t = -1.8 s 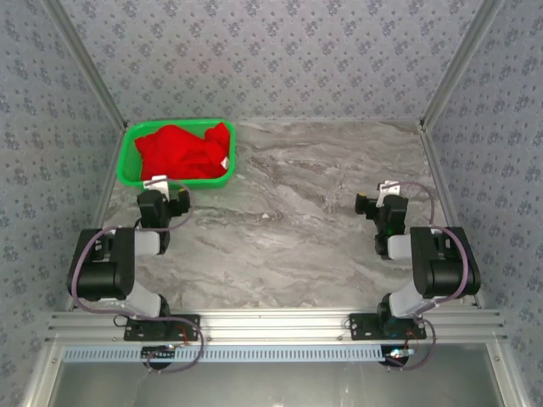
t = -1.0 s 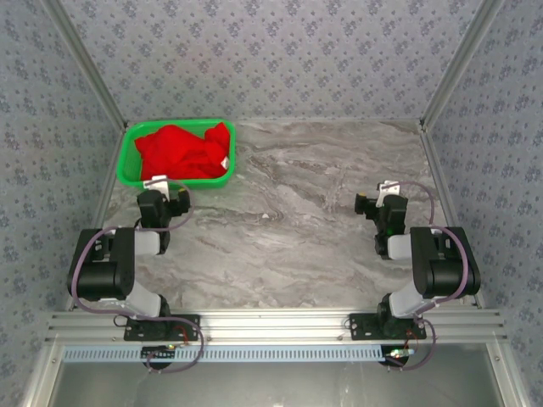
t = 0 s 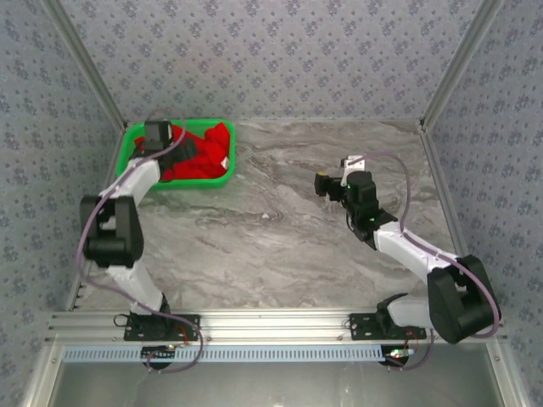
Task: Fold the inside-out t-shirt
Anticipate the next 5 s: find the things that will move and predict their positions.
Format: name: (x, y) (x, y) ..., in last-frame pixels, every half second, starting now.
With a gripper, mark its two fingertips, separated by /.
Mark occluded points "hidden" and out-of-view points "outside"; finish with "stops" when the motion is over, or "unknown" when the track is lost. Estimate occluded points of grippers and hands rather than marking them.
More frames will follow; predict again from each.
red t-shirt: (183, 153) (185, 154) (188, 117) (224, 115) (305, 175) (326, 189) (326, 189) (326, 189) (318, 184) (306, 179) (305, 181)
green plastic basket: (176, 153) (176, 153) (178, 153) (180, 153) (180, 153) (176, 153) (168, 152) (159, 152) (154, 152) stops
robot's left gripper: (163, 156)/(189, 147) (186, 160)/(198, 156) (180, 123)/(180, 123) (218, 66)/(218, 66) (278, 138)/(298, 141) (252, 150)/(275, 150) (229, 158)/(251, 154) (271, 207)/(286, 211) (253, 176)/(253, 176) (217, 163)/(236, 160) (303, 221)/(319, 230)
robot's right gripper: (322, 174)/(351, 173) (320, 185)/(347, 187) (324, 182)/(352, 184) (344, 167)/(376, 170) (364, 174)/(396, 179) (336, 184)/(366, 184) (331, 202)/(355, 204) (334, 220)/(345, 221) (348, 181)/(349, 181) (325, 178)/(330, 179) (356, 195)/(371, 200)

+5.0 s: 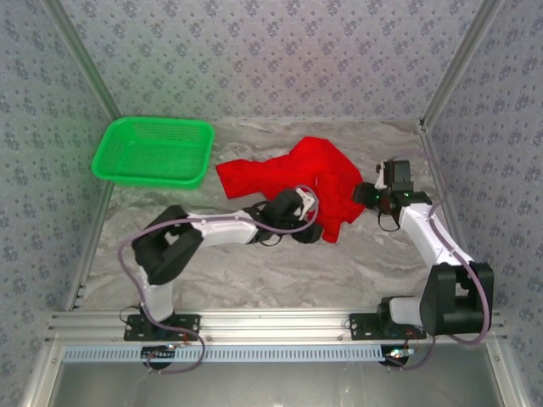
red t-shirt: (305, 181) (305, 181) (305, 181) (306, 181) (302, 174) (293, 187) (284, 191) stops
robot's left gripper: (303, 221)/(319, 230) (304, 217)/(316, 224) (304, 216)/(315, 221) (311, 218)/(311, 218) (265, 172)/(265, 172) (243, 187)/(243, 187) (234, 222)/(250, 221) (281, 172)/(298, 175) (295, 188)/(296, 189) (293, 202)/(294, 203) (294, 201)/(294, 202)
robot's right gripper: (356, 194)/(370, 199) (356, 211)/(367, 216) (352, 213)/(357, 216) (361, 212)/(361, 212) (381, 170)/(382, 171) (364, 171)/(364, 171) (337, 227)/(338, 227) (323, 239)/(328, 240) (339, 192)/(350, 196) (311, 187)/(325, 189) (295, 182)/(307, 183)

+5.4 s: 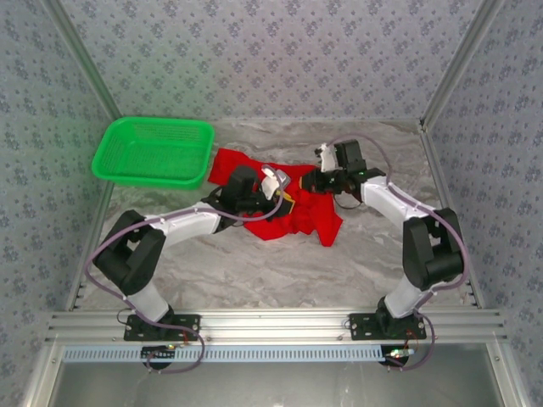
red t-shirt: (282, 194) (307, 172) (311, 168) (316, 163) (305, 148) (273, 139) (270, 145) (271, 150) (272, 53) (289, 165) (291, 181)
robot's left gripper: (290, 199)/(294, 203) (271, 188)/(285, 199) (292, 205)/(307, 214) (310, 198)/(312, 199) (244, 124)/(244, 124) (174, 81)/(174, 81) (138, 91)/(138, 91) (169, 57)/(169, 57) (159, 8)/(159, 8) (225, 191)/(225, 191) (248, 231)/(250, 232)
robot's right gripper: (300, 183)/(301, 183) (337, 97)/(337, 97) (332, 96)/(332, 96) (341, 93)/(342, 93) (373, 67)/(373, 67) (391, 53)/(392, 53) (412, 59)/(413, 58) (398, 33)/(399, 33) outside (378, 186)/(379, 186) (380, 213)/(384, 215)

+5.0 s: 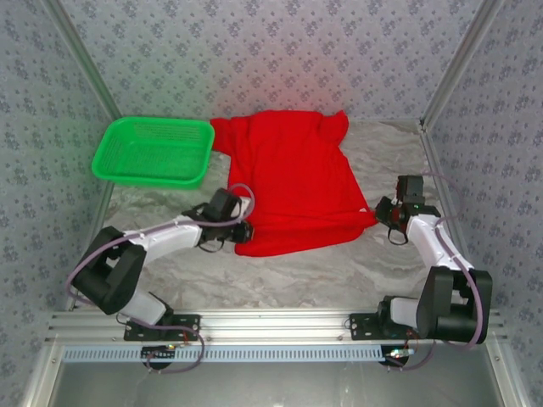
red t-shirt: (291, 181) (293, 185) (293, 185) (291, 190) (290, 196) stops
robot's left gripper: (248, 232)/(251, 233) (241, 227)/(259, 234) (250, 221)/(265, 223) (248, 240)/(262, 242) (272, 238)/(284, 249) (294, 246)/(301, 258) (293, 246)/(299, 258) (296, 249)/(299, 254) (299, 248)/(299, 249) stops
robot's right gripper: (380, 213)/(385, 216) (355, 206)/(369, 211) (353, 210)/(362, 215) (357, 226)/(364, 230) (357, 219)/(367, 223) stops

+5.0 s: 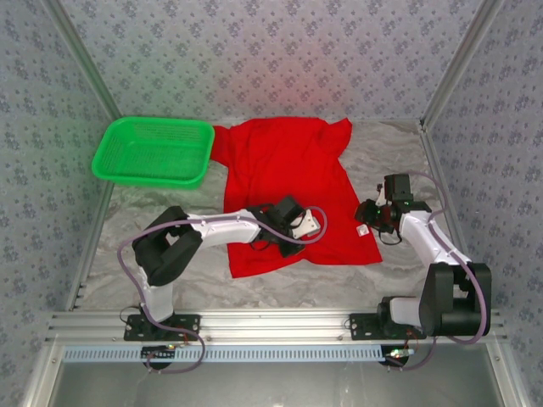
red t-shirt: (290, 196) (290, 196) (290, 196) (290, 195) (288, 195) (288, 191) (288, 187) (288, 184) (290, 185) stops
robot's left gripper: (299, 245)/(300, 247) (299, 245)/(299, 246) (300, 236)/(300, 236) (292, 225)/(292, 225) (287, 210)/(287, 210) (287, 200)/(287, 200) (287, 183)/(287, 183) (286, 180)/(286, 180) (305, 187)/(305, 187) (316, 178)/(316, 178) (323, 187)/(323, 187)
robot's right gripper: (359, 216)/(368, 220) (359, 216)/(368, 220) (357, 212)/(367, 217) (315, 227)/(331, 223) (294, 244)/(303, 238) (283, 237)/(289, 232) (282, 221)/(287, 217) (290, 213)/(296, 210) (290, 210)/(295, 208) (290, 213)/(296, 209) (300, 192)/(307, 191)

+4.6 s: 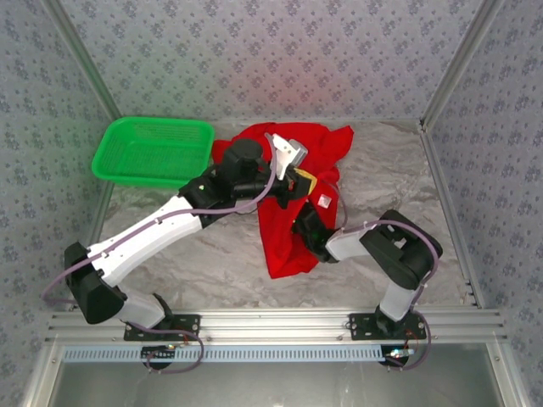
red t-shirt: (290, 187) (293, 188) (294, 185) (288, 186) (284, 187) (284, 187) (283, 181) (277, 182) (279, 197) (284, 189) (289, 181)
robot's left gripper: (315, 182)/(315, 182) (330, 184)/(330, 184) (334, 178)/(334, 178) (330, 171)/(330, 171) (313, 164)/(313, 164) (292, 154)/(292, 154) (224, 123)/(224, 123) (208, 134)/(208, 134) (222, 161)/(228, 161) (261, 165)/(277, 166) (266, 164)/(268, 164)
robot's right gripper: (295, 207)/(301, 204) (297, 191)/(304, 190) (291, 185)/(302, 184) (287, 174)/(302, 174) (289, 191)/(306, 189) (295, 191)/(298, 191) (304, 199)/(305, 199) (294, 185)/(295, 185) (286, 169)/(286, 169) (291, 155)/(291, 154) (304, 149)/(305, 149)

